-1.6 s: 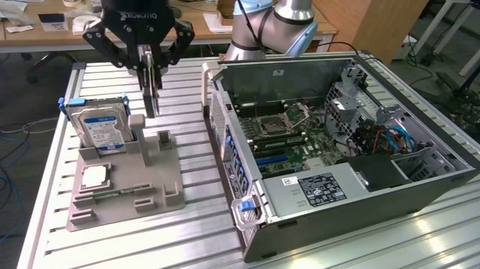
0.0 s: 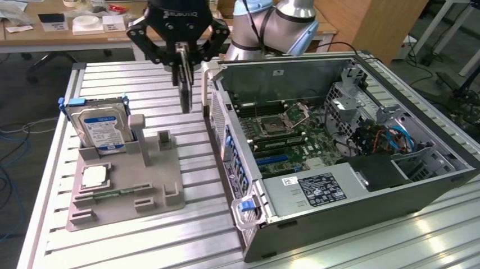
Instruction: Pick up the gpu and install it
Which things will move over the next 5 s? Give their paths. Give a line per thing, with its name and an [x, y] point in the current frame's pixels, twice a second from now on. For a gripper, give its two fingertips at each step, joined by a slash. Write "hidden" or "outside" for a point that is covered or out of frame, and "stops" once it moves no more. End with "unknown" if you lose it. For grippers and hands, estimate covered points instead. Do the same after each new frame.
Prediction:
graphics card: [184, 78] [199, 77] [214, 76] [229, 75] [244, 73] [257, 73] [269, 72] [276, 72] [286, 71] [295, 71] [305, 70]
gripper: [189, 82]/[177, 83] [202, 81]/[191, 81] [216, 80]/[205, 81] [229, 79]/[218, 80] [242, 78]/[231, 79] [254, 78]/[244, 78] [266, 77]/[257, 78] [273, 77]/[264, 78] [280, 77]/[270, 78] [290, 76]/[281, 77] [300, 76]/[292, 77]

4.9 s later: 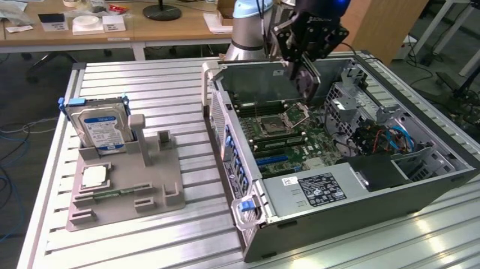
graphics card: [303, 70] [312, 70] [322, 69] stops
gripper: [298, 76]/[290, 77] [309, 75]/[300, 76] [319, 75]/[311, 76] [323, 75]/[315, 75] stops

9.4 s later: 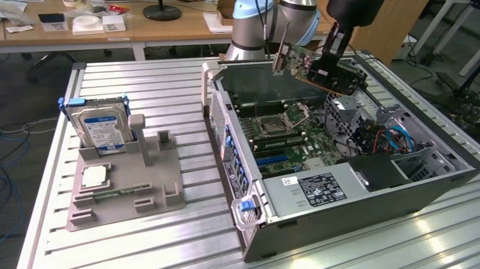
graphics card: [319, 69] [319, 69] [318, 70] [318, 70] [317, 72] [316, 74] [315, 76] [313, 78] [313, 81] [312, 83] [311, 86]
gripper: [321, 77]/[319, 82] [320, 78]/[319, 83] [319, 78]/[318, 84] [319, 79]/[318, 85] [318, 79]/[318, 85] [317, 81]/[318, 87] [317, 83]/[318, 89] [316, 86]/[318, 92] [315, 89]/[317, 95] stops

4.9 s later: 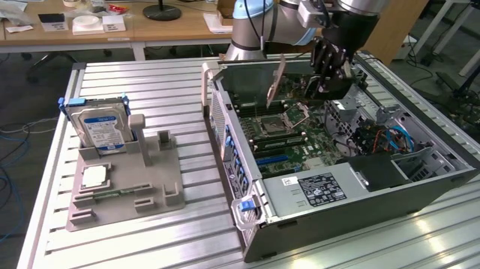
graphics card: [311, 85] [311, 88] [309, 90] [305, 93] [301, 96] [297, 100] [294, 102] [290, 106] [288, 110] [286, 114] [284, 118]
gripper: [313, 92]/[316, 98] [312, 93]/[315, 99] [311, 94]/[315, 100] [306, 98]/[310, 104] [302, 101]/[306, 107] [299, 103]/[303, 110] [298, 107]/[301, 113] [294, 110]/[298, 116] [293, 114]/[297, 120] [288, 117]/[291, 124] [288, 122]/[291, 129]

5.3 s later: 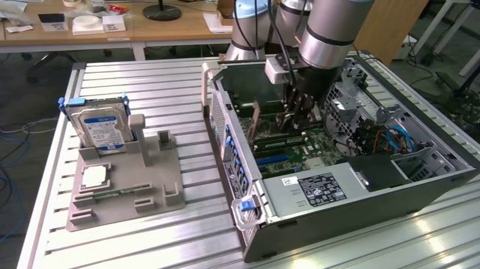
graphics card: [283, 120] [281, 124] [279, 128] [279, 131] [278, 133] [277, 136] [276, 137] [275, 138] stops
gripper: [289, 125]/[292, 132] [287, 129]/[290, 135] [284, 132]/[288, 138] [284, 136]/[287, 142] [282, 138]/[285, 144] [282, 141]/[285, 147] [282, 142]/[285, 149] [281, 143]/[284, 150] stops

